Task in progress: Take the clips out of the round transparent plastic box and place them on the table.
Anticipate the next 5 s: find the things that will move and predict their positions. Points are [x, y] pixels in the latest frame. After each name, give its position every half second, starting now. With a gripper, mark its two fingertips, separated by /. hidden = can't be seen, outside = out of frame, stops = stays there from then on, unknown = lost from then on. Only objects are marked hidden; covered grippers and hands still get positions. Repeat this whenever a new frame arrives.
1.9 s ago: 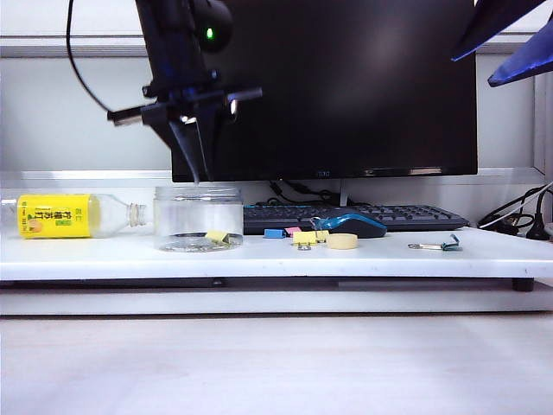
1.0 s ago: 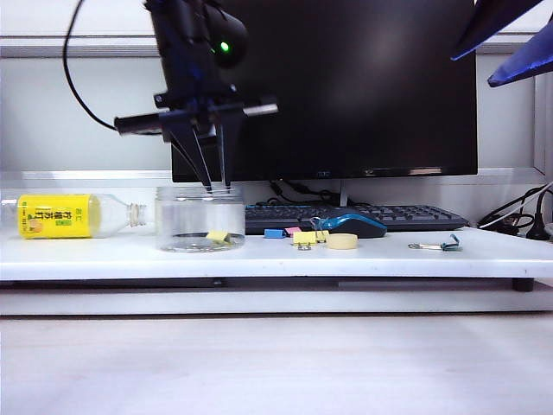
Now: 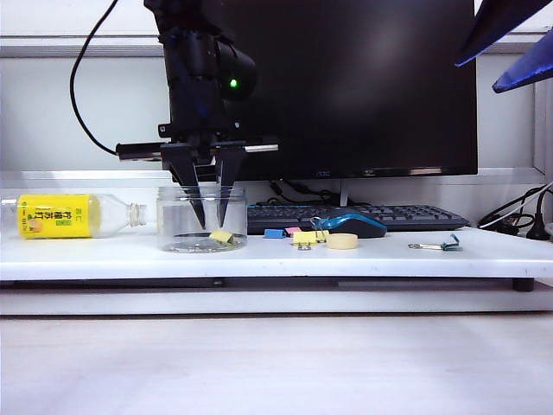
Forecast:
yellow binder clip: [222, 238] [225, 239] [224, 239] [222, 239] [218, 239] [216, 238] [221, 238] [228, 239] [236, 239] [241, 239] [247, 238]
round transparent plastic box: [202, 219] [205, 220] [208, 220] [209, 220] [205, 220] [203, 220] [208, 220] [215, 220] [223, 220] [227, 220] [233, 220]
robot's left gripper: [204, 230]/[222, 227] [205, 245]/[223, 242] [214, 247]/[230, 244] [219, 247]/[234, 244] [209, 246]/[223, 245] [209, 228]/[221, 227] [228, 227]/[238, 225] [229, 240]/[239, 239] [233, 247]/[243, 247] [240, 247]/[250, 245] [244, 245]/[255, 244]

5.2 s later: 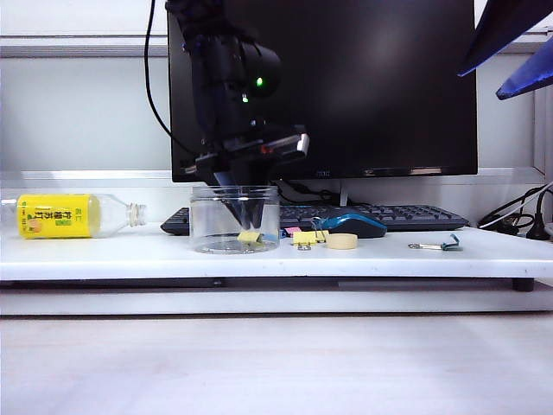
yellow binder clip: [250, 238] [250, 238] [249, 238] [246, 239] [241, 221] [238, 193] [245, 160] [283, 143] [232, 106] [179, 117] [175, 172]
robot's left gripper: [249, 231]/[259, 229] [255, 229]/[265, 227] [256, 243]/[268, 241] [248, 247]/[259, 247] [248, 247]/[250, 247] [248, 202]/[250, 202] [241, 160]/[243, 160] [292, 147]/[294, 146] [230, 111]/[233, 111] [181, 122]/[184, 122] [181, 177]/[183, 176]
robot's right gripper: [459, 72]/[498, 95] [459, 72]/[498, 95] [459, 72]/[498, 95] [459, 72]/[499, 95] [459, 72]/[499, 95] [459, 72]/[499, 95] [462, 74]/[503, 96] [472, 81]/[513, 98] [470, 78]/[511, 95] [459, 68]/[498, 90] [450, 77]/[489, 100]

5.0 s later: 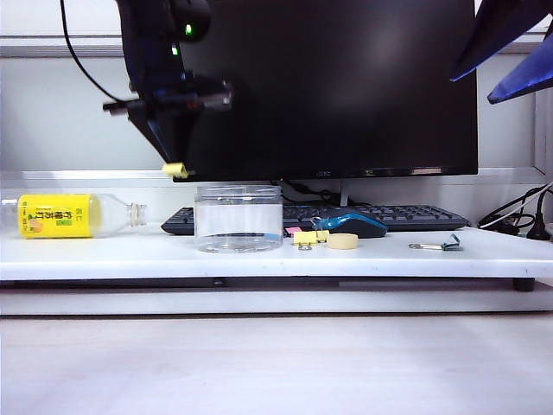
yellow binder clip: [175, 170] [166, 220] [172, 236] stops
robot's left gripper: [180, 176]/[183, 176] [172, 224]/[175, 224] [173, 224]/[187, 225] [162, 219]/[178, 220] [168, 112]/[184, 109] outside outside outside outside outside [2, 55]/[17, 44]
robot's right gripper: [451, 77]/[489, 99] [448, 74]/[486, 97] [446, 80]/[484, 103] [430, 76]/[465, 101] [423, 80]/[457, 103] [418, 60]/[451, 84] outside outside outside outside outside

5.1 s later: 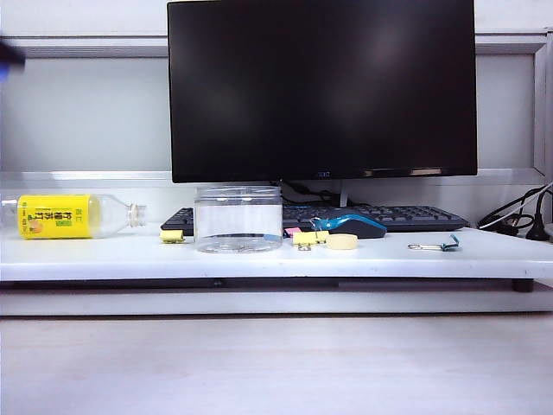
robot's left gripper: outside/[16, 70] outside outside outside outside outside outside outside outside outside outside

